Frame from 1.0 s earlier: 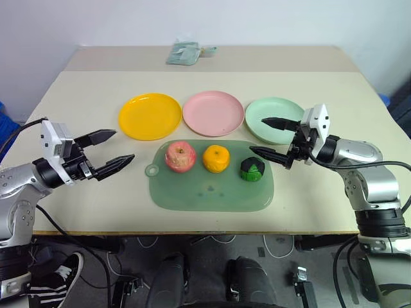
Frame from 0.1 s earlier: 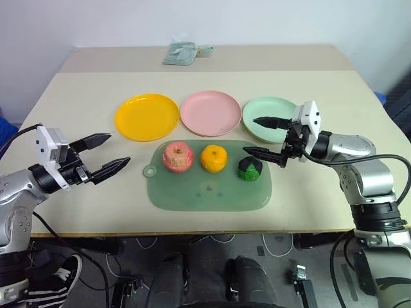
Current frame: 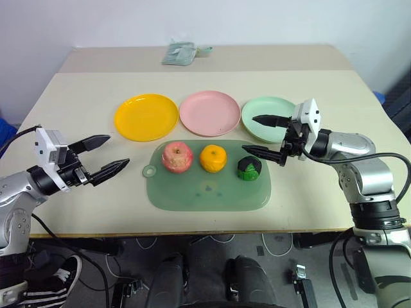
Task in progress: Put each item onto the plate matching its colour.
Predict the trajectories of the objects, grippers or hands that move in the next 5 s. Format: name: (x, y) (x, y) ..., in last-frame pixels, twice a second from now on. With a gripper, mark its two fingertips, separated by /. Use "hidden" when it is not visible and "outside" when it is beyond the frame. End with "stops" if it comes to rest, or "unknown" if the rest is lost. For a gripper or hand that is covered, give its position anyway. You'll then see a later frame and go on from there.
red apple: (177, 157) (177, 157) (177, 157) (177, 157) (177, 157) (177, 157) (182, 155) (178, 137) (187, 115) (203, 114) (204, 114)
left gripper: (110, 137)/(130, 160) (105, 133)/(124, 156) (113, 130)/(132, 153) (128, 132)/(144, 156) (144, 132)/(159, 157) (168, 141)/(181, 164) (177, 141)/(189, 164) (171, 126)/(185, 144) (181, 105)/(197, 117) (199, 104)/(215, 111) (207, 121)/(218, 137)
right gripper: (252, 118)/(241, 146) (249, 116)/(238, 144) (250, 120)/(240, 148) (250, 127)/(241, 156) (247, 130)/(240, 157) (246, 129)/(238, 156) (247, 131)/(238, 158) (261, 113)/(247, 136) (272, 103)/(252, 123) (272, 99)/(251, 119) (262, 112)/(246, 134)

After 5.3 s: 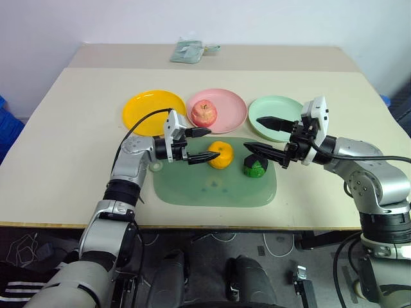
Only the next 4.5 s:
red apple: (204, 114) (204, 114) (203, 114) (202, 114) (200, 114) (199, 114) (199, 114) (199, 114) (198, 114) (195, 114)
yellow-orange citrus fruit: (220, 155) (221, 152) (194, 127) (148, 106) (138, 111) (139, 114) (139, 114) (139, 114) (137, 114) (134, 115)
green toy cabbage: (256, 166) (256, 166) (255, 165) (254, 165) (252, 165) (251, 165) (251, 165) (268, 122) (275, 114) (273, 120)
left gripper: (212, 131)/(220, 153) (217, 135)/(226, 157) (188, 119)/(203, 134) (139, 102)/(159, 107) (141, 100)/(162, 109) (157, 124)/(171, 146) (164, 150)/(170, 180) (160, 124)/(175, 149) (158, 119)/(175, 141) (147, 137)/(162, 162)
right gripper: (256, 119)/(243, 144) (257, 121)/(244, 145) (256, 114)/(241, 137) (249, 104)/(233, 126) (247, 118)/(233, 141) (249, 138)/(237, 162) (251, 150)/(240, 174) (267, 111)/(256, 127) (279, 90)/(260, 103) (274, 113)/(259, 135)

